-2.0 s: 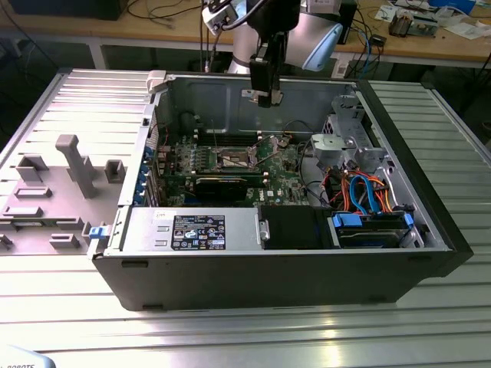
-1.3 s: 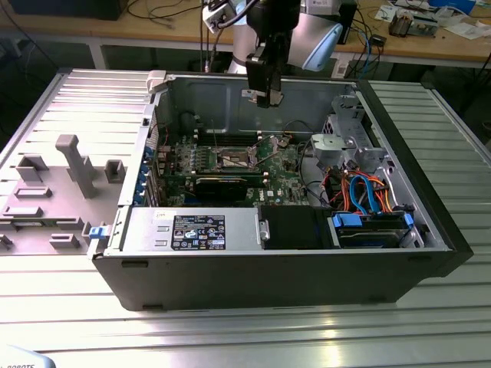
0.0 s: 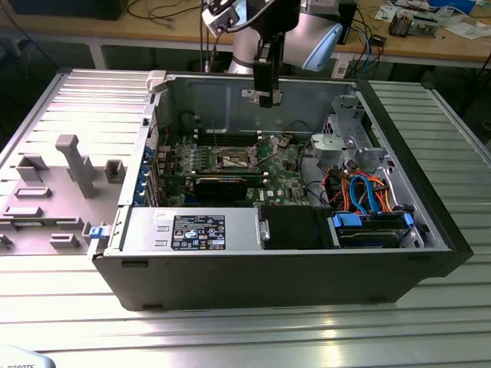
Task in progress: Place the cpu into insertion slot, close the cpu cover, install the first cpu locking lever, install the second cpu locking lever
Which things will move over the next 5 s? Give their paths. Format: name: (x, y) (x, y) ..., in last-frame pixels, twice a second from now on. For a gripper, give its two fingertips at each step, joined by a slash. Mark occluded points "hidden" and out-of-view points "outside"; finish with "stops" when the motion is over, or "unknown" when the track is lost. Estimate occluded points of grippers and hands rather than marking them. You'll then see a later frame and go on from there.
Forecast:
silver CPU chip: (267, 97) (268, 97) (268, 97) (268, 97) (264, 98) (260, 99) (256, 100) (252, 101) (248, 105) (245, 111) (242, 114)
gripper: (265, 114)/(271, 100) (267, 114)/(270, 99) (267, 114)/(268, 99) (267, 114)/(268, 99) (267, 114)/(268, 99) (262, 114)/(263, 99) (255, 115)/(256, 100) (251, 118)/(252, 103) (249, 123)/(250, 108) (246, 128)/(247, 113) (241, 130)/(242, 115)

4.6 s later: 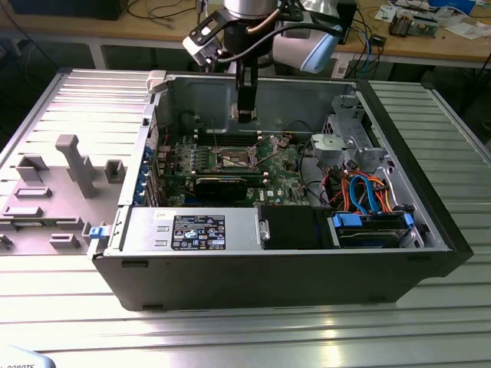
silver CPU chip: (244, 112) (241, 114) (238, 116) (235, 118) (234, 120) (232, 122) (232, 123) (232, 123) (232, 125) (233, 129) (233, 133)
gripper: (244, 129)/(245, 114) (241, 131)/(241, 116) (240, 133)/(239, 118) (238, 134)/(237, 119) (236, 137)/(235, 122) (235, 139)/(234, 124) (235, 140)/(234, 125) (236, 141)/(235, 126) (236, 142)/(235, 127) (235, 145)/(234, 131) (235, 148)/(234, 133)

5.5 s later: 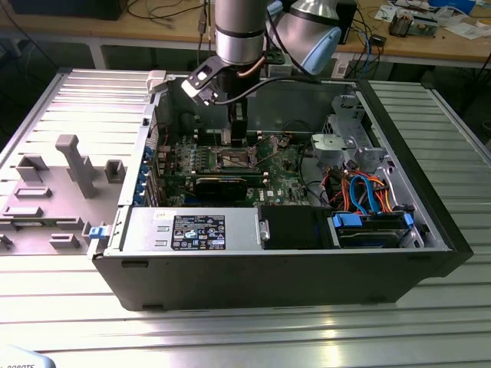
silver CPU chip: (233, 136) (233, 140) (234, 144) (234, 147) (234, 150) (234, 152) stops
gripper: (236, 152)/(235, 138) (237, 155)/(236, 141) (237, 159)/(236, 145) (237, 163)/(236, 149) (237, 166)/(236, 152) (237, 169)/(236, 154) stops

